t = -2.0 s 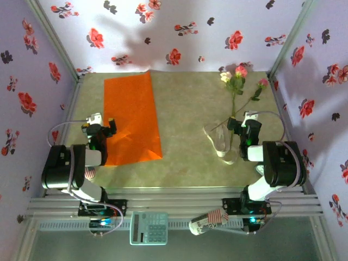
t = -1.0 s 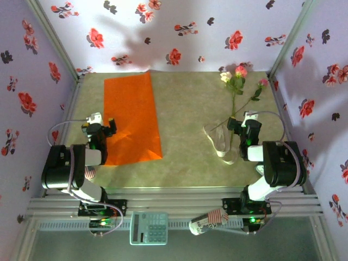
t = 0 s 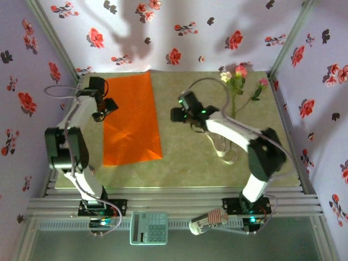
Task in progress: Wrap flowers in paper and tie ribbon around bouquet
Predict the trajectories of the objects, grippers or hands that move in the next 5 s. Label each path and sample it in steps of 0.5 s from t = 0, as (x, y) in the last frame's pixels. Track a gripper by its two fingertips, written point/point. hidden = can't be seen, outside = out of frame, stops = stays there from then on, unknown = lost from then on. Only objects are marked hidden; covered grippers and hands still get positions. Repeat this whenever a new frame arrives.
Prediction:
orange wrapping paper: (131, 120) (136, 120) (147, 120) (161, 120) (164, 120) (164, 120) (165, 119) (166, 119) (166, 119) (167, 117) (169, 115)
robot's left gripper: (101, 116)/(112, 109) (117, 132)/(123, 128) (128, 130)/(134, 127) (147, 126)/(152, 123) (133, 141)/(135, 139) (134, 151)/(134, 151) (131, 151)/(132, 151) (129, 146)/(130, 145) (126, 156)/(126, 156) (127, 157)/(127, 157) (136, 152)/(137, 151)
robot's right gripper: (176, 114)/(189, 114) (152, 133)/(157, 133) (168, 133)/(169, 133) (184, 131)/(191, 132) (150, 159)/(159, 152) (141, 170)/(148, 160) (144, 161)/(145, 161) (147, 146)/(148, 145) (137, 166)/(148, 154) (142, 157)/(143, 156) (148, 149)/(148, 149)

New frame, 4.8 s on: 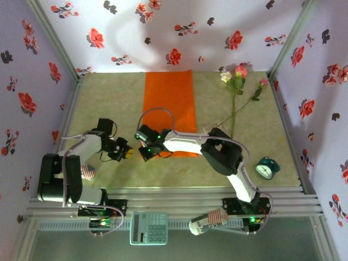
orange wrapping paper: (169, 115) (169, 115) (169, 115) (171, 119) (173, 123) (174, 126) (173, 126) (169, 128) stops
dark pink rose: (242, 105) (242, 105) (242, 105) (242, 105) (242, 105) (242, 105) (242, 105) (242, 105) (242, 105) (242, 105) (231, 107)
robot's left gripper: (131, 153)/(132, 152) (145, 151)/(145, 151) (156, 144)/(156, 144) (154, 144)/(154, 143) (130, 144)/(130, 143) (151, 143)/(152, 142) (137, 137)/(137, 136) (137, 127)/(139, 125) (154, 135)/(155, 133) (151, 135)/(152, 134) (141, 139)/(142, 137)
robot's right gripper: (146, 154)/(146, 153) (152, 142)/(153, 142) (179, 126)/(179, 126) (227, 143)/(227, 143) (226, 149)/(238, 152) (191, 125)/(196, 126) (179, 132)/(184, 132) (181, 122)/(191, 124) (238, 106)/(247, 112) (239, 107)/(245, 112) (248, 103)/(248, 103)

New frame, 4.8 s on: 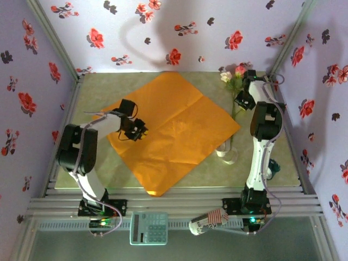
dark pink rose: (242, 106) (213, 108) (185, 110) (162, 112) stops
white rose: (232, 105) (232, 105) (232, 105) (232, 105) (232, 105) (232, 105) (232, 105) (232, 105) (236, 98) (243, 85) (220, 55)
robot's left gripper: (145, 134)/(146, 133) (141, 141)/(142, 140) (145, 145)/(145, 144) (146, 146)/(147, 145) stops
robot's right gripper: (243, 108)/(243, 108) (262, 67)/(262, 67) (186, 76)/(187, 76) (162, 116)/(164, 117) (201, 82)/(209, 85) (233, 102)/(239, 104) (234, 106)/(237, 107) (234, 109)/(237, 110) (234, 110)/(235, 110) (250, 87)/(250, 87) (221, 66)/(221, 66)

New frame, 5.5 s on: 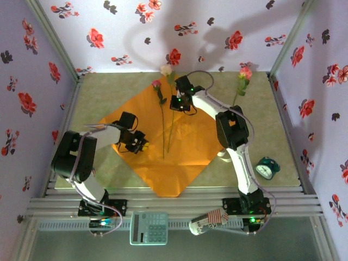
coral pink rose: (237, 97) (237, 97) (237, 97) (238, 94) (247, 78) (256, 62) (234, 70) (192, 94) (175, 104) (174, 103) (176, 99)
robot's left gripper: (147, 146)/(148, 146) (147, 147)/(148, 146) (147, 146)/(147, 146) (147, 146)/(147, 146) (147, 146)/(147, 146) (147, 146)/(147, 146) (147, 146)/(148, 146) (147, 146)/(148, 146) (147, 140)/(148, 139) (157, 148)/(157, 148) (161, 140)/(161, 140)
robot's right gripper: (173, 108)/(173, 108) (170, 106)/(179, 107) (238, 95)/(247, 100) (229, 103)/(235, 105) (233, 105)/(233, 105) (248, 86)/(249, 86) (240, 56)/(240, 56) (170, 105)/(170, 105) (172, 112)/(181, 113) (174, 160)/(180, 156) (169, 163)/(179, 154)

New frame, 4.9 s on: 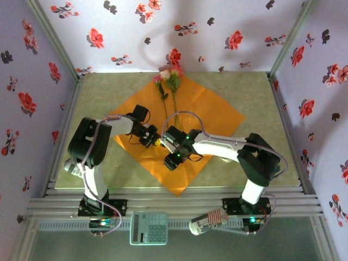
orange wrapping paper: (174, 128) (173, 127) (172, 126) (172, 126) (171, 122) (170, 118) (170, 117) (171, 116) (170, 115) stops
robot's left gripper: (161, 142)/(161, 142) (159, 138)/(159, 138) (158, 138)/(158, 138) (159, 138)/(159, 138) (144, 135)/(150, 128) (140, 164)/(147, 149) (157, 157)/(158, 150) (157, 145)/(157, 145) (158, 138)/(158, 138) stops
robot's right gripper: (170, 165)/(179, 156) (189, 155)/(203, 151) (196, 159)/(208, 164) (194, 161)/(196, 162) (195, 152)/(195, 152) (194, 143)/(194, 143) (195, 145)/(195, 145) (206, 137)/(211, 148) (197, 148)/(204, 156) (184, 131)/(196, 127) (177, 135)/(181, 128)

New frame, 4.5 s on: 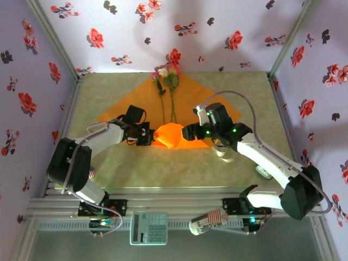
robot's left gripper: (156, 137)/(156, 137) (156, 138)/(156, 138) (145, 142)/(147, 129) (141, 158)/(145, 147) (148, 147)/(151, 137) (146, 148)/(148, 138) (149, 146)/(150, 139) (150, 143)/(150, 141) (152, 150)/(153, 140) (152, 152)/(153, 143) (152, 149)/(152, 144)
robot's right gripper: (184, 131)/(196, 127) (176, 135)/(181, 128) (176, 130)/(177, 130) (177, 125)/(177, 125) (177, 125)/(177, 125) (177, 125)/(178, 125) (178, 126)/(178, 126) (178, 127)/(178, 127) stops

